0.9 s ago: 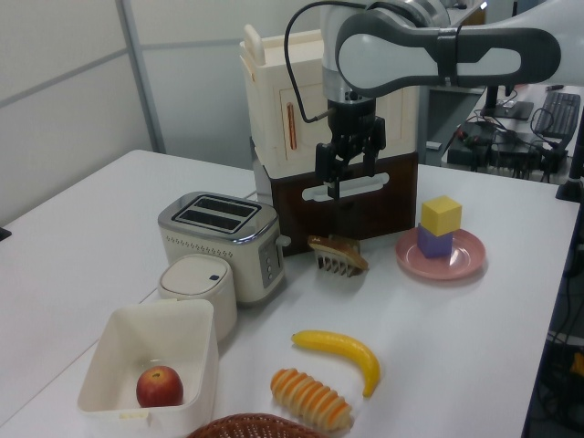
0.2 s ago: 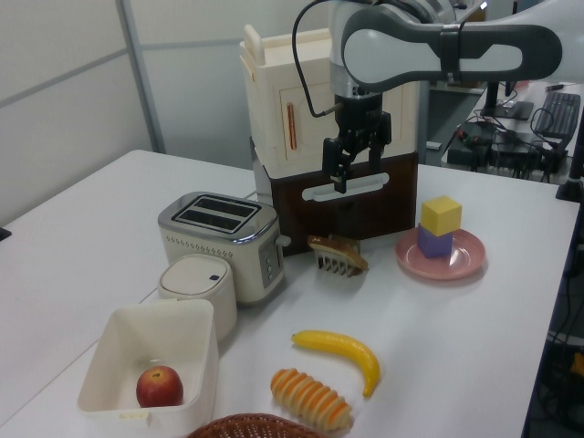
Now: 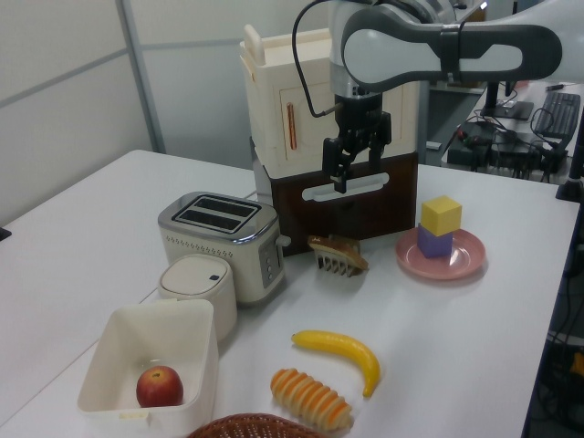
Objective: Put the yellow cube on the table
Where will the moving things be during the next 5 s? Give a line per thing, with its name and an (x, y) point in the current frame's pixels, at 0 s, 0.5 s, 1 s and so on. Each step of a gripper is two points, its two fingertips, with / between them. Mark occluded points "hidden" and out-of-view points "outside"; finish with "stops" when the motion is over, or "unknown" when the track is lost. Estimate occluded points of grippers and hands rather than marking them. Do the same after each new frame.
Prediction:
gripper: (373, 170)/(342, 190) (388, 162)/(355, 181) (437, 141)/(401, 155) (469, 161)/(433, 174) (472, 171)/(437, 184) (474, 168)/(441, 183) (473, 175)/(441, 190) (469, 178)/(439, 195) (454, 185)/(426, 204) (464, 188)/(434, 205) (460, 191)/(431, 208)

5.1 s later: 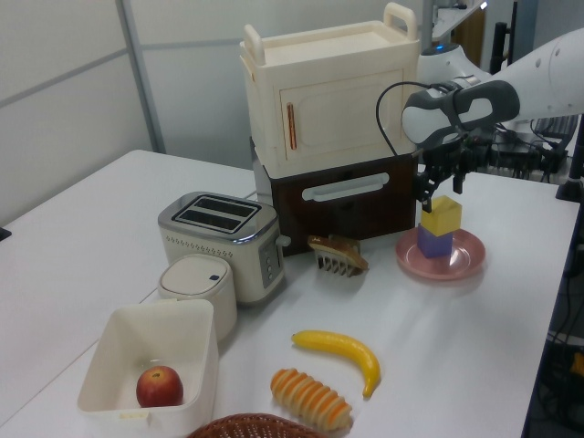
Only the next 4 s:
yellow cube: (441, 215) (441, 215) (441, 215) (441, 214) (424, 208) (383, 211) (351, 245) (342, 265) (340, 296)
gripper: (457, 193)/(429, 210) (460, 199)/(432, 216) (457, 202)/(432, 216) (452, 205)/(435, 215) (441, 190)/(423, 200) (392, 200)/(375, 211) (357, 237)/(342, 249) (355, 236)/(333, 258) (357, 218)/(333, 240)

